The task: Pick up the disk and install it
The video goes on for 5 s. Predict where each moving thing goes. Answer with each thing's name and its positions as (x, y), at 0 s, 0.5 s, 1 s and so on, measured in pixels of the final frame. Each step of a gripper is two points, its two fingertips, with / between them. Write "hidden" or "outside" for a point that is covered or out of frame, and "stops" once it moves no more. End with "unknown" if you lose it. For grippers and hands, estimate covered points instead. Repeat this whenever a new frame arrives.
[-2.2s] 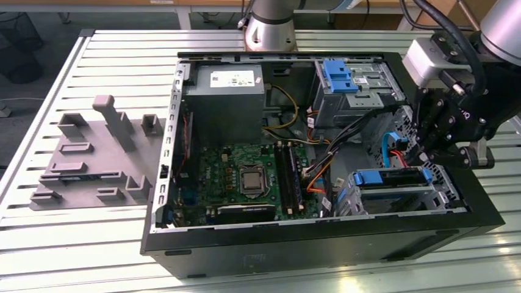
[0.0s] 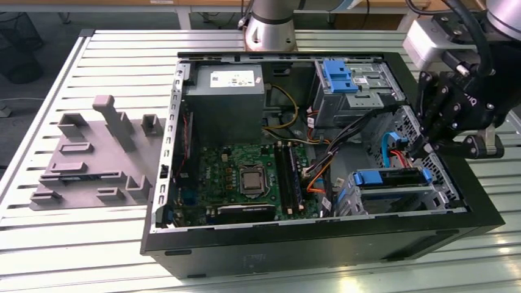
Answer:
black robot gripper: (409, 152)/(414, 157) (410, 149)/(415, 154) (409, 146)/(414, 151) (402, 145)/(408, 150) (396, 143)/(402, 148) (392, 141)/(398, 147) (393, 141)/(398, 147) stops

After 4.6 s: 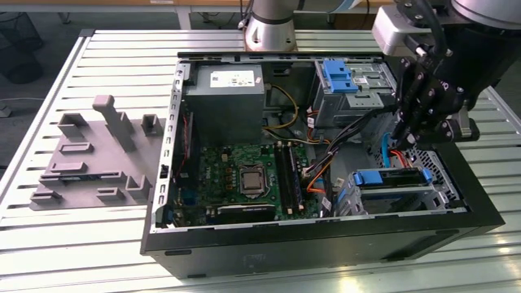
black robot gripper: (392, 144)/(397, 150) (390, 145)/(396, 150) (389, 145)/(394, 151) (388, 146)/(393, 151) (386, 147)/(392, 153) (385, 149)/(391, 154) (386, 151)/(392, 156) (387, 154)/(393, 159) (388, 155)/(394, 160) (389, 157)/(394, 162) (389, 159)/(395, 165)

